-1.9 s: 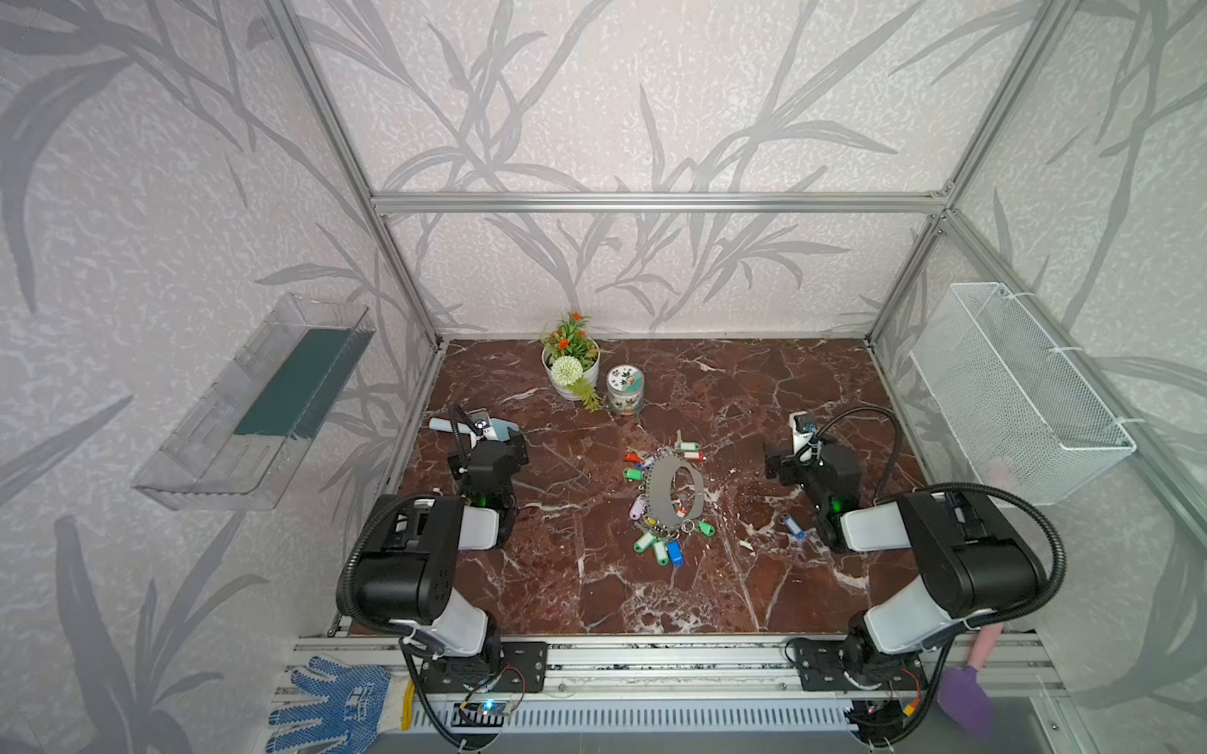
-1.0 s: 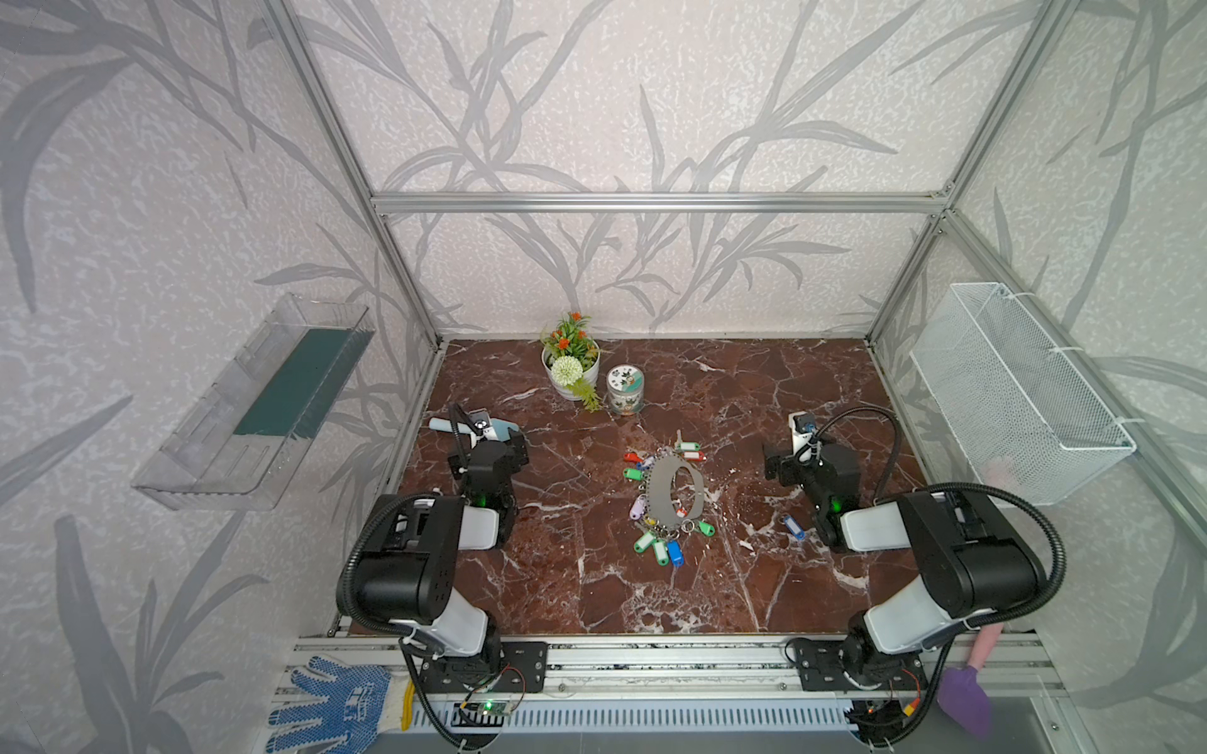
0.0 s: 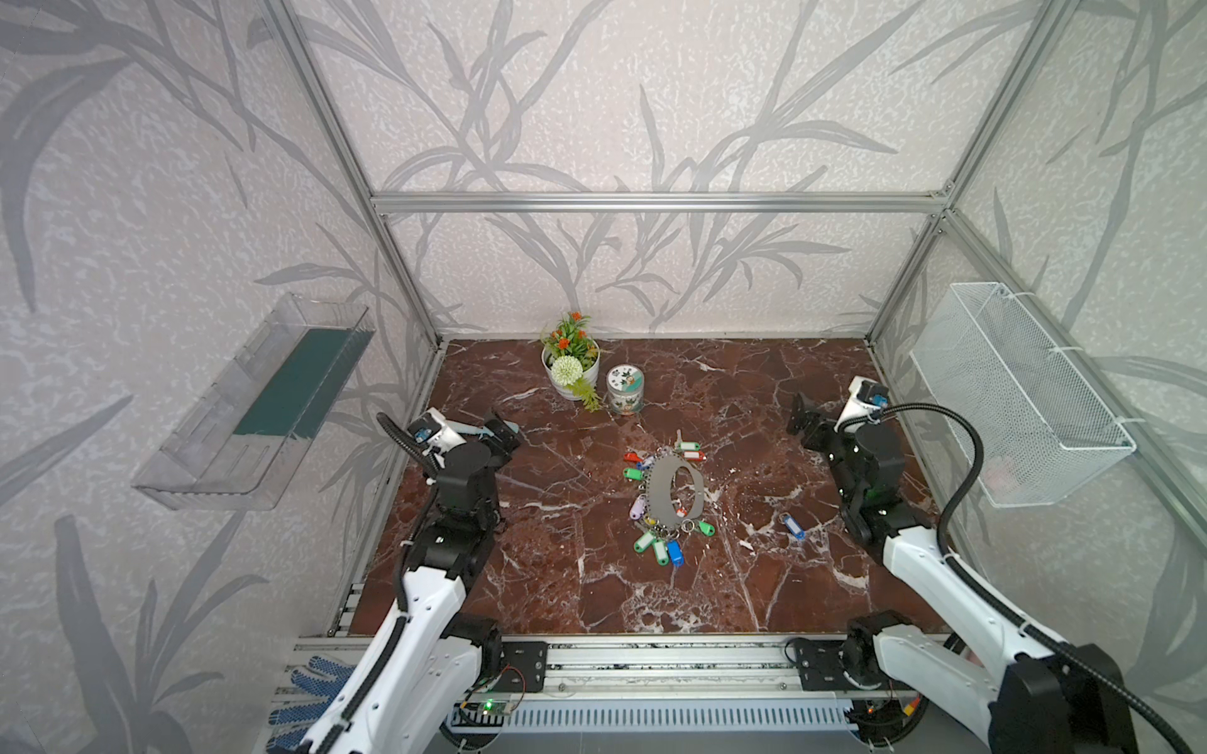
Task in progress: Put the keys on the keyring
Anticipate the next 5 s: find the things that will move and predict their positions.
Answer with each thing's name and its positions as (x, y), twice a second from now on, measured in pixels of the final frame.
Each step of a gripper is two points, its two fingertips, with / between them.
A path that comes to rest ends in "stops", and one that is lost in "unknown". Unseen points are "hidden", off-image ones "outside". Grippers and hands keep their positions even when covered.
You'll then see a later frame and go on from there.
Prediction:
left gripper: (494, 415)/(519, 430) (549, 456)/(565, 470) (579, 470)/(590, 483) (583, 471)/(593, 484) stops
right gripper: (798, 398)/(790, 426) (707, 456)/(702, 481) (669, 477)/(668, 500) (650, 476)/(651, 497) stops

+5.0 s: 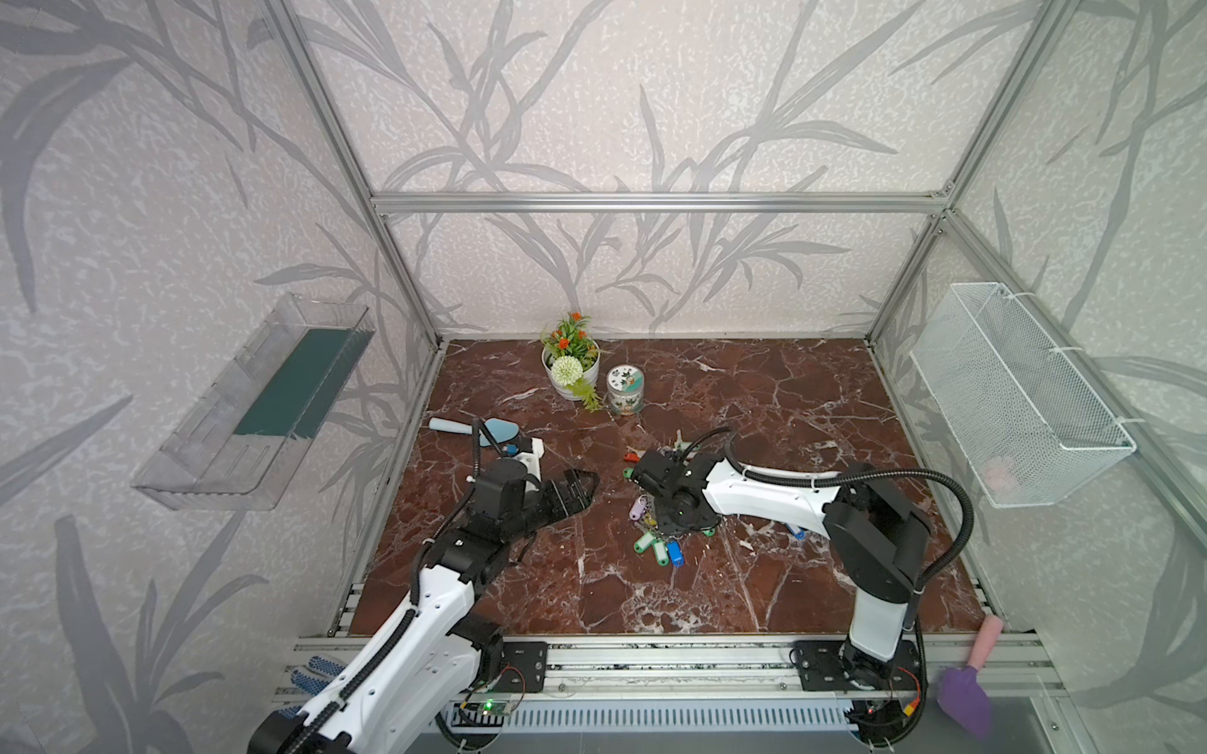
left gripper: (590, 471)/(598, 484) (590, 471)/(598, 484) (594, 471)/(601, 484) (618, 482)/(624, 494) (656, 502)/(668, 513) (662, 502)/(678, 512) (659, 499)/(676, 508) stops
right gripper: (645, 477)/(649, 488) (647, 479)/(649, 486) (653, 476)/(654, 481) (667, 467)/(669, 473) stops

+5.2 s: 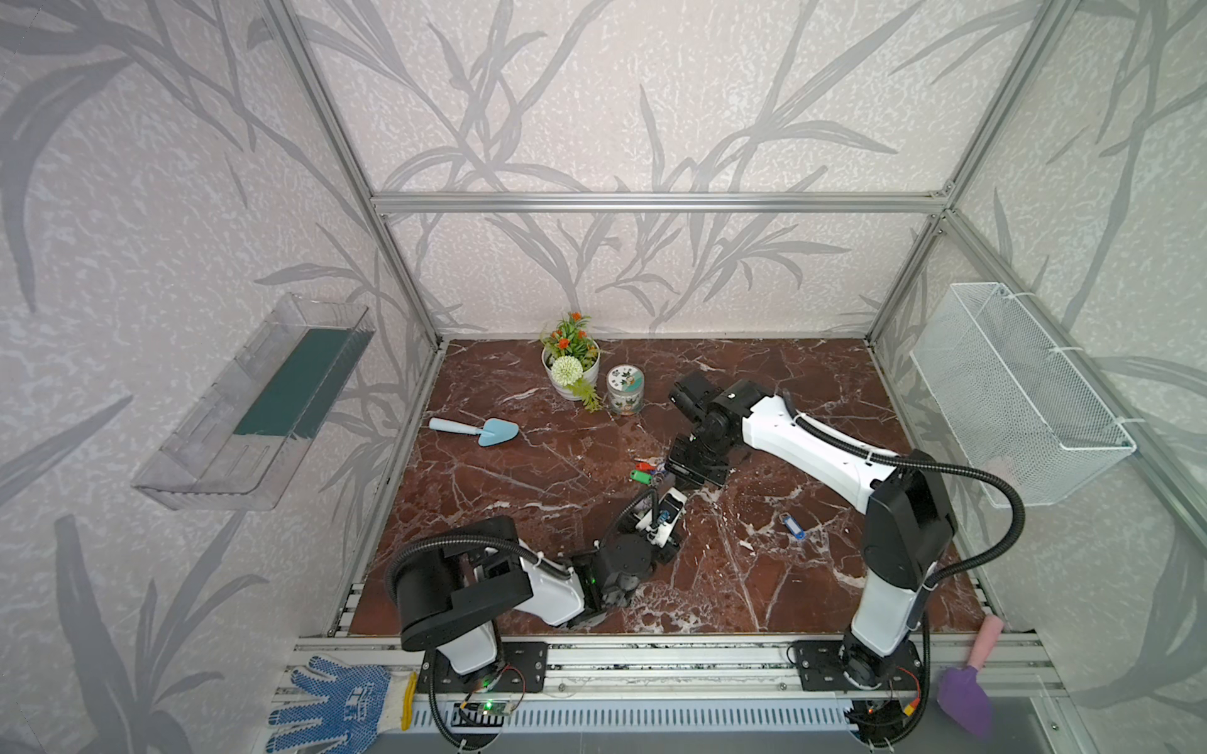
large metal keyring with colored key tags: (660, 484) (660, 484) (660, 488) (655, 501) (653, 493) (659, 487) (677, 491) (685, 519) (687, 519) (689, 502) (696, 491)
left gripper: (662, 496)/(671, 501) (664, 496)/(670, 500) (664, 500)/(670, 503) (650, 506)/(654, 510) (645, 489)/(649, 493) (656, 463)/(660, 467) (681, 451)/(683, 457) (689, 477)/(691, 481) (693, 475)/(695, 479) (697, 458)/(699, 461) (702, 449)/(704, 452)
right gripper: (671, 464)/(673, 469) (670, 464)/(673, 471) (668, 458)/(677, 473) (683, 447)/(690, 461) (677, 437)/(682, 449) (677, 451)/(681, 458) (691, 470)/(694, 480) (714, 461)/(714, 472) (714, 469)/(714, 480) (716, 451)/(716, 461) (711, 438)/(712, 448)

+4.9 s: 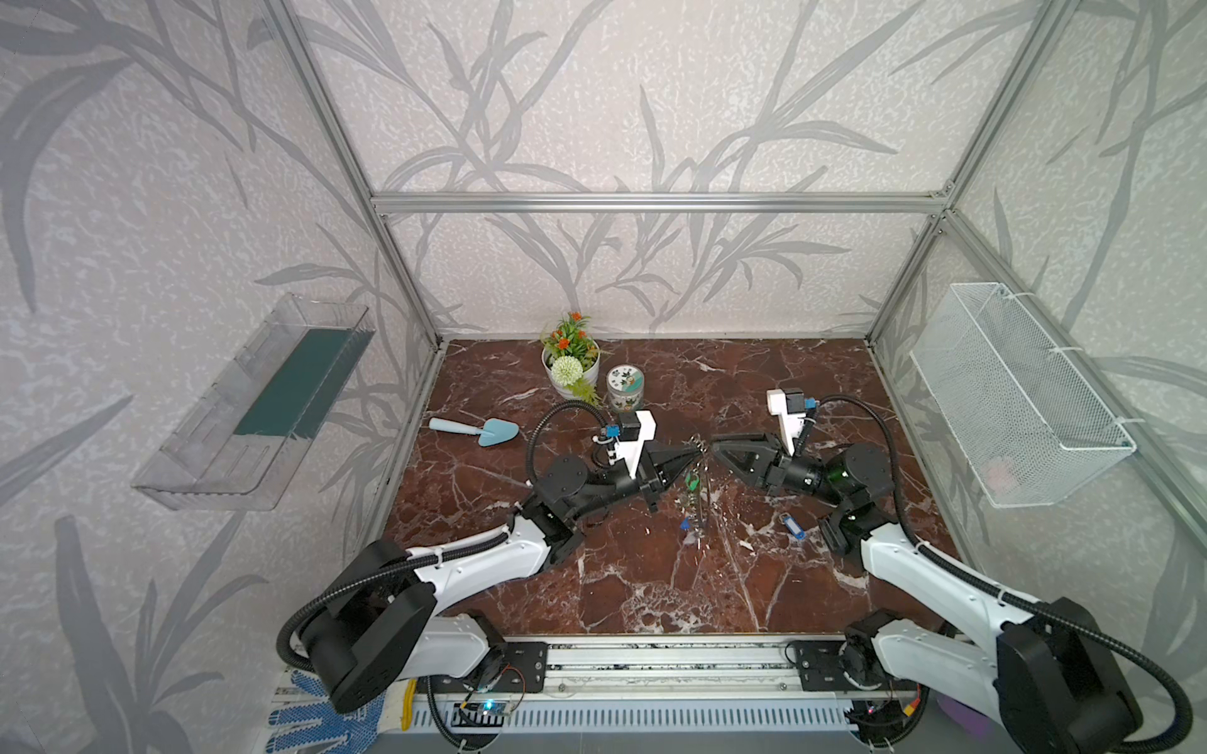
left gripper: (702, 449)/(703, 452) (705, 449)/(707, 452) (705, 449)/(707, 452) (700, 447)/(702, 451) (692, 449)/(693, 457) (683, 452)/(685, 463) (675, 454)/(677, 469) (686, 456)/(688, 475) (690, 451)/(690, 460) (692, 454)/(692, 462) (664, 442)/(669, 458)

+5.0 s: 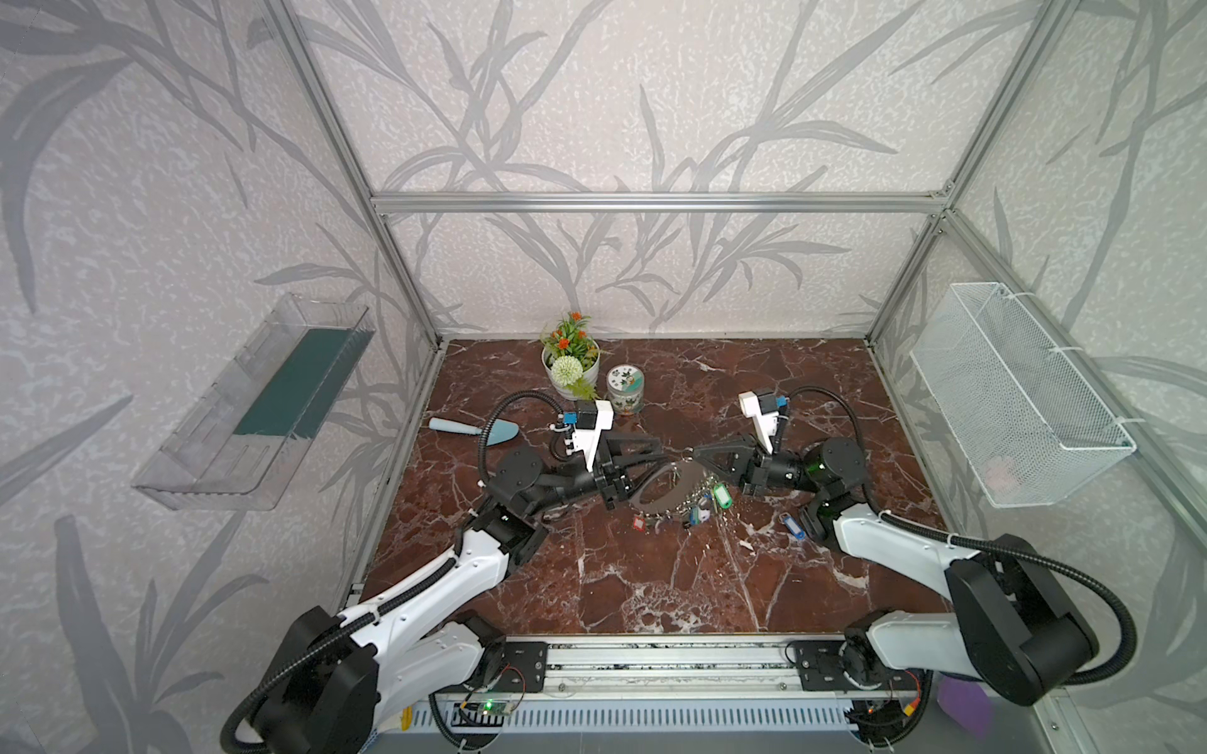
large metal keyring with colored key tags: (677, 492) (676, 497) (673, 498) (676, 496) (681, 497) (680, 499) (679, 501) (678, 500) (683, 507) (687, 521) (678, 515)
left gripper: (662, 441)/(668, 458) (663, 445)/(664, 452) (678, 457)/(678, 466) (669, 450)/(670, 461) (664, 443)/(666, 450) (674, 447)/(675, 454) (683, 451)/(683, 457) (688, 451)/(688, 456) (689, 454)/(689, 460) stops

